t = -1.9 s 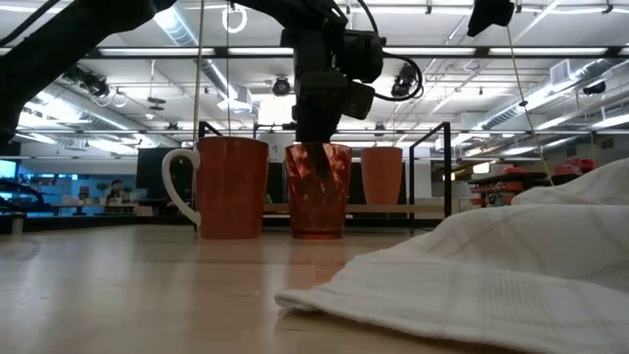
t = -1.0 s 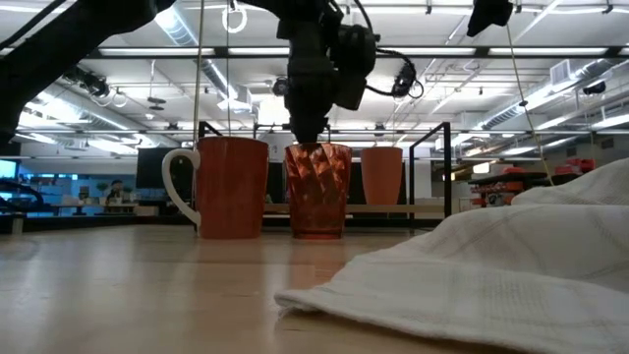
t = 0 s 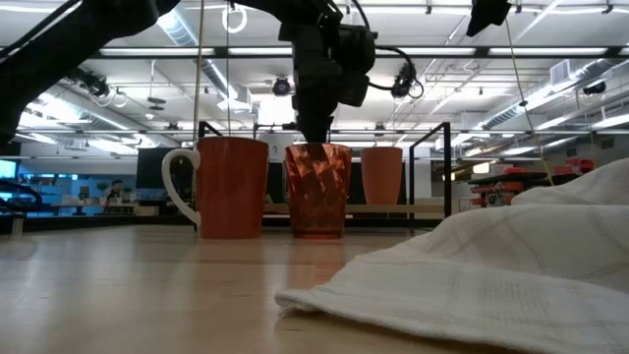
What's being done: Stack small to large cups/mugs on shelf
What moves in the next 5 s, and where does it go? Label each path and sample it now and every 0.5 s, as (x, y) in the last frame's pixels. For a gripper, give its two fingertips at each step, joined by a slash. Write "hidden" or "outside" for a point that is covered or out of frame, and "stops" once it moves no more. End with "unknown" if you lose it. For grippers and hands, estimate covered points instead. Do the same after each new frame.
translucent red textured cup: (318, 191) (318, 191) (316, 187) (311, 169) (306, 122) (315, 135) (318, 153) (320, 166) stops
robot's left gripper: (317, 160)/(317, 156) (315, 177)/(316, 174) (314, 182)/(315, 181) (299, 161)/(300, 160) (298, 114)/(298, 114) (302, 130)/(303, 129) (311, 153)/(312, 153) (308, 155)/(308, 155) (307, 161)/(308, 161) stops
robot's right gripper: (471, 30)/(469, 36) (471, 30)/(469, 36) (471, 30)/(468, 36) (470, 30)/(468, 36) (463, 27)/(461, 33) (462, 26)/(460, 33) stops

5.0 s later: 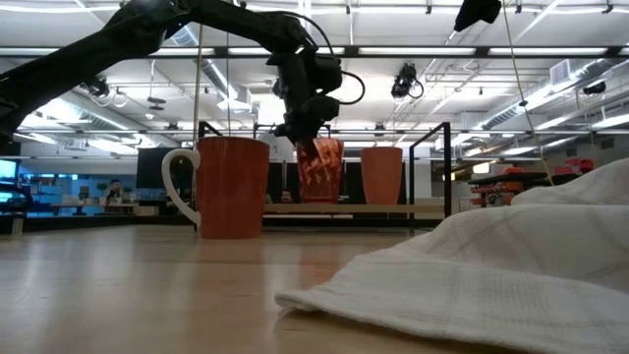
robot's left gripper: (308, 162)/(310, 161) (312, 158)/(315, 157) (282, 103)/(287, 100) (272, 30)/(275, 26) (221, 89)/(224, 86) (204, 101)/(208, 100) (186, 111)/(194, 110) (200, 119)/(207, 118) (194, 124)/(200, 124) (195, 134)/(200, 134) (199, 137)/(203, 137)

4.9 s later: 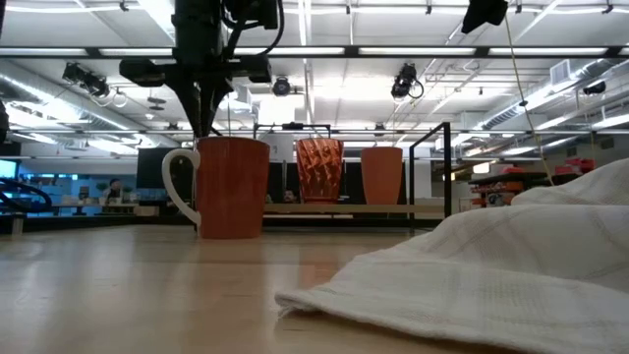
red mug with white handle: (225, 187) (225, 187) (225, 187) (227, 188) (227, 188) (233, 155) (239, 122) (244, 100) (246, 121) (247, 142) (250, 158)
robot's left gripper: (198, 139)/(203, 139) (222, 122)/(223, 122) (231, 126)/(235, 121) (225, 148)/(232, 143) (234, 165)/(241, 160) (243, 163)/(249, 160) (249, 135)/(250, 134) (261, 73)/(263, 73) (282, 111)/(284, 110) (270, 126)/(272, 126) (274, 142)/(275, 142)

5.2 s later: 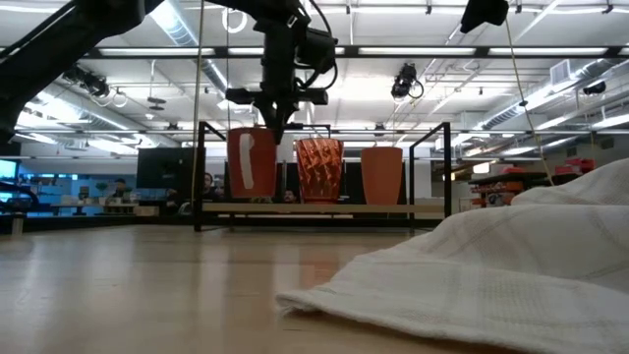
robot's left gripper: (272, 142)/(274, 142) (275, 149)/(277, 150) (275, 150)/(277, 150) (273, 149)/(280, 149) (296, 112)/(304, 111) (289, 31)/(296, 26) outside outside outside outside outside
robot's right gripper: (464, 25)/(463, 33) (464, 25)/(463, 32) (464, 25)/(462, 32) (464, 25)/(463, 33) (464, 25)/(463, 33) (464, 25)/(463, 33) (482, 23)/(481, 31) outside outside outside outside

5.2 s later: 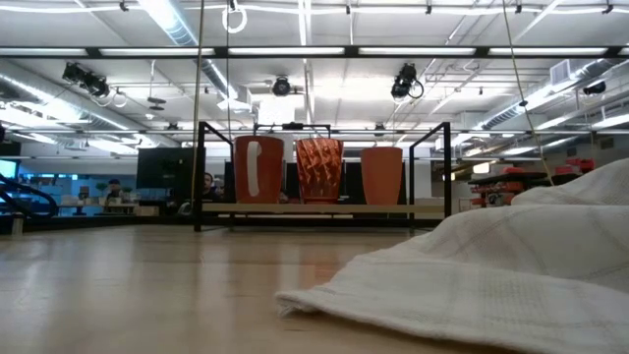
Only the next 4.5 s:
robot's left gripper: outside outside outside (155, 79)/(148, 71) stops
robot's right gripper: outside outside outside (554, 25)/(537, 39) (553, 51)/(536, 63) stops

